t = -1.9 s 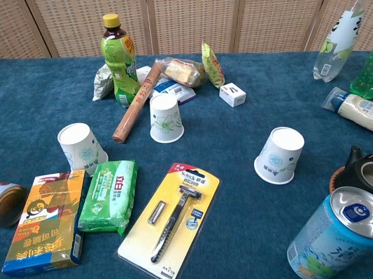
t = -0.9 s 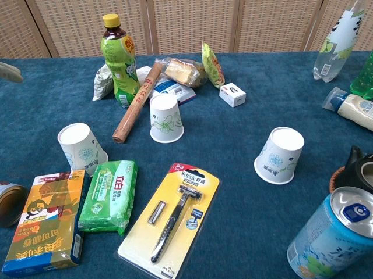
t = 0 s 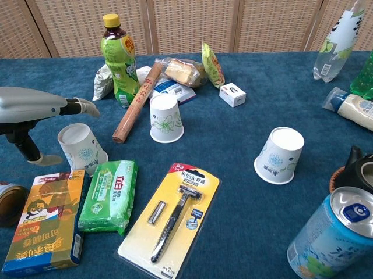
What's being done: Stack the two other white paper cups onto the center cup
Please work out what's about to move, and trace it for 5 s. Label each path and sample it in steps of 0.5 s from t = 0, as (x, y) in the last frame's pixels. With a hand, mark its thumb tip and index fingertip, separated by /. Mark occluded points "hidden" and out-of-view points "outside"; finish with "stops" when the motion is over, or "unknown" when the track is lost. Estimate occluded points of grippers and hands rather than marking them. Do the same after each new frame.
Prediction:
white paper cup with blue print: (83, 149) (83, 149) (85, 142) (97, 97) (139, 63) (152, 74) (156, 87) (162, 104) (165, 111) stops
left robot hand: (61, 159)/(98, 115) (72, 156)/(106, 118) (79, 148)/(108, 115) (88, 101)/(116, 63) (131, 66)/(157, 28) (146, 75)/(170, 42) (150, 86)/(173, 53) (155, 91)/(177, 56) (153, 85)/(179, 43) (104, 81)/(142, 26) outside

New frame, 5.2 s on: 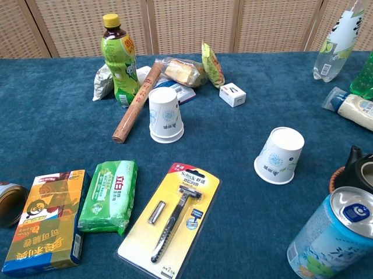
white paper cup with blue and green print: (279, 156) (279, 156) (279, 156) (279, 156) (279, 156) (279, 156) (279, 156) (282, 159) (281, 156) (263, 121) (214, 72)
right robot hand: outside outside outside (353, 141)/(309, 63) (316, 164)/(257, 91) (299, 173)/(245, 111) (294, 179)/(245, 119) (289, 174)/(260, 140) (286, 167)/(263, 144) (267, 132)/(244, 109) (216, 84)/(192, 61)

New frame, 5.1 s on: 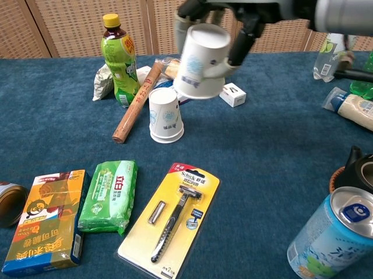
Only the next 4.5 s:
white paper cup with blue and green print: (202, 62) (163, 61) (160, 70) (158, 77) (159, 88) (165, 110) stops
right robot hand: (205, 74)/(180, 51) (160, 70)/(141, 51) (156, 78)/(139, 62) (154, 85)/(136, 67) (154, 90)/(129, 62) (160, 88)/(131, 54) (213, 60)/(185, 24) (307, 21)/(283, 0) (354, 7)/(332, 0) outside

